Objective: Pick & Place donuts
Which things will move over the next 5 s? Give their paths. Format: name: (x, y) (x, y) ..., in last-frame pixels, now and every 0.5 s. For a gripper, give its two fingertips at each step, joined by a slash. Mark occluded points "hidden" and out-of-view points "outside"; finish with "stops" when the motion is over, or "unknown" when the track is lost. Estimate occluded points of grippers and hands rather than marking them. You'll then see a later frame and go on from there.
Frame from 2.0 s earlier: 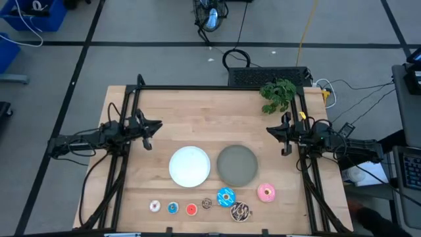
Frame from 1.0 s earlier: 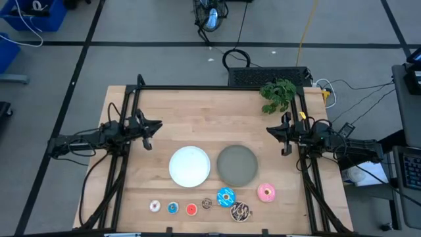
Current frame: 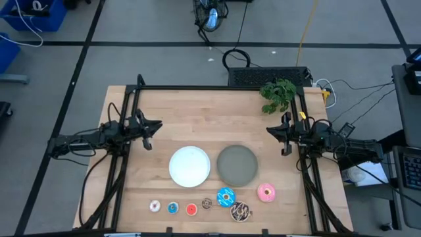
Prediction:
robot's left gripper: (163, 121)/(163, 123) (163, 121)/(163, 123) (163, 121)/(163, 123) (163, 121)/(163, 123) (163, 121)/(163, 123) (163, 121)/(163, 123) (164, 124)/(164, 126) (163, 132)/(163, 134) (163, 141)/(164, 144) (161, 183)/(161, 186) (158, 198)/(158, 202)

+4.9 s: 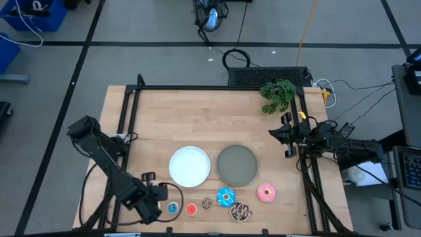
robot's left gripper: (157, 198)/(157, 201) (157, 198)/(156, 211) (156, 195)/(154, 207) (157, 197)/(156, 209) (155, 202)/(155, 207) (158, 200)/(158, 200) (163, 167)/(163, 167) (177, 142)/(177, 142) (186, 152)/(186, 153) (189, 157)/(189, 158) (188, 156)/(187, 161)

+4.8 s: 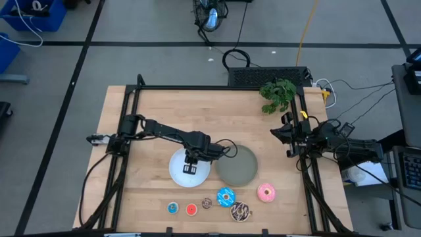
robot's left gripper: (190, 156)/(189, 159) (190, 150)/(187, 160) (193, 147)/(190, 161) (192, 148)/(190, 159) (188, 147)/(190, 159) (185, 147)/(188, 159) (189, 145)/(192, 157) (192, 145)/(194, 157) (194, 146)/(197, 158) (194, 146)/(197, 158) (181, 152)/(184, 166)
robot's right gripper: (269, 132)/(269, 132) (269, 134)/(269, 134) (269, 136)/(269, 136) (262, 145)/(262, 145) (236, 155)/(236, 155) (209, 161)/(209, 161) (200, 159)/(200, 159) (199, 158)/(199, 158) (196, 158)/(196, 158) (196, 158)/(196, 158) (216, 160)/(216, 160)

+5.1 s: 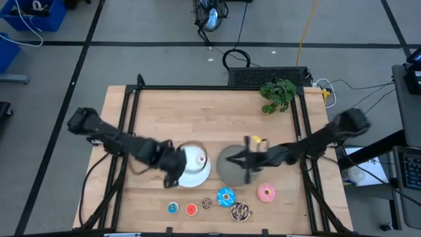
small blue donut: (173, 208) hidden hidden hidden hidden hidden hidden hidden hidden hidden (170, 165)
robot's left gripper: (178, 160)/(180, 174) (173, 183)/(174, 198) (172, 195)/(173, 209) (173, 195)/(173, 209) (173, 193)/(175, 207) (173, 196)/(174, 207) (174, 200)/(175, 210) (175, 201)/(175, 211) (176, 204)/(176, 205) (172, 189)/(172, 190) (173, 163)/(173, 163)
robot's right gripper: (226, 158)/(226, 158) (254, 146)/(254, 146) (260, 145)/(260, 145) stops

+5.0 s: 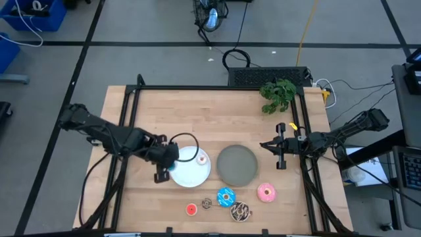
robot's left gripper: (173, 163)/(173, 163) (176, 156)/(176, 156) (183, 149)/(183, 150) (184, 156)/(184, 157) (184, 153)/(184, 159) (186, 151)/(186, 163) (184, 158)/(184, 159) (184, 149)/(185, 165) (178, 149)/(178, 162) (174, 151)/(174, 151) (178, 166)/(178, 166)

